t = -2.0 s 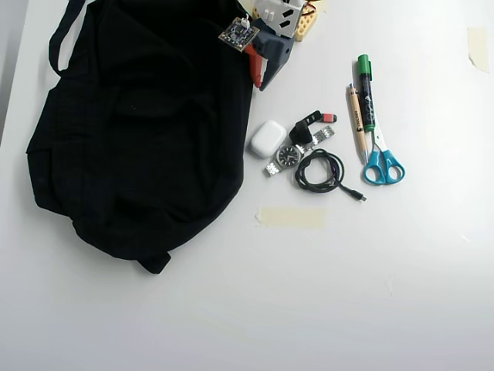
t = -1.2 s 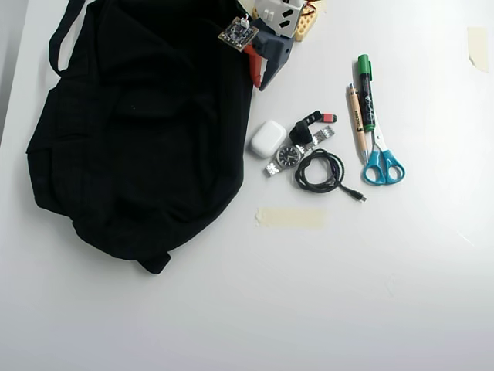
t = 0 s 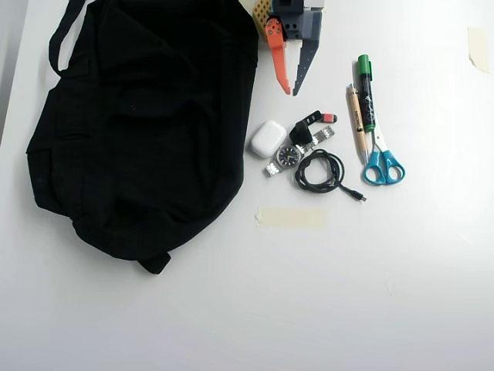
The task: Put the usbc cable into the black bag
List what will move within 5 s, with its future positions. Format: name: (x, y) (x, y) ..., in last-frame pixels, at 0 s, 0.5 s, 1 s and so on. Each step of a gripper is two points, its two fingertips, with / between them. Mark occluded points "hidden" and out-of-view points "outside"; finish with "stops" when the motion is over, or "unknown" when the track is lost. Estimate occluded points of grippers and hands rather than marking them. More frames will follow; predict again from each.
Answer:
silver wristwatch: (296, 152) (296, 152) (296, 152) (296, 152) (296, 152) (296, 152) (293, 155) (291, 166) (290, 171) stops
white earbud case: (268, 139) (268, 139) (268, 139) (268, 139) (268, 139) (268, 139) (262, 142) (260, 146) stops
black and red bike light with strap: (303, 129) (303, 129) (303, 129) (303, 131) (304, 132) (304, 134) (293, 135) (289, 145) (291, 149) stops
orange and grey gripper: (289, 94)/(294, 95) (307, 101)/(313, 105) (357, 129)/(360, 133) (346, 139)/(349, 144) (333, 144)/(338, 152) (319, 141)/(331, 155) (298, 141)/(309, 155) (295, 148)/(306, 163) (297, 145)/(307, 161) (303, 147)/(321, 168) (303, 163)/(324, 182)

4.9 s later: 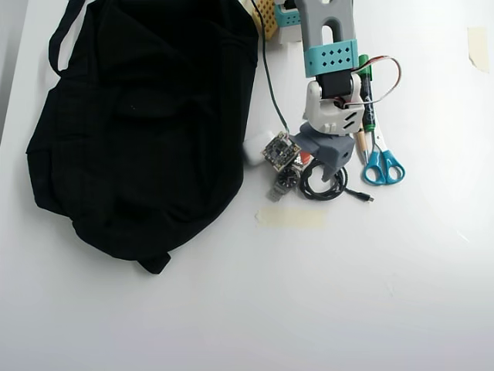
coiled black USB-C cable: (327, 179) (328, 180) (330, 184) (337, 189) (346, 183) (356, 171) (339, 145) (305, 110) (272, 75) (240, 76) (210, 86)
orange and grey gripper: (303, 162)/(324, 182) (304, 167)/(324, 184) (308, 175)/(325, 193) (314, 187)/(325, 198) (323, 186)/(332, 192) (334, 177)/(343, 179) (319, 146)/(328, 150) (287, 100)/(297, 110) (255, 53)/(265, 71) (235, 50)/(244, 66) (218, 58)/(225, 68)

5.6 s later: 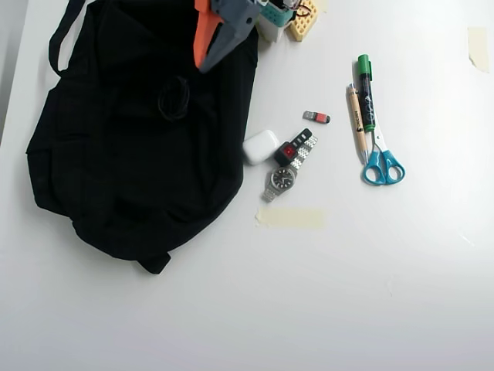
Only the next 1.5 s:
orange and grey gripper: (198, 66)/(202, 72) (231, 76)/(235, 80) (264, 85)/(268, 87) (290, 92)/(295, 94)

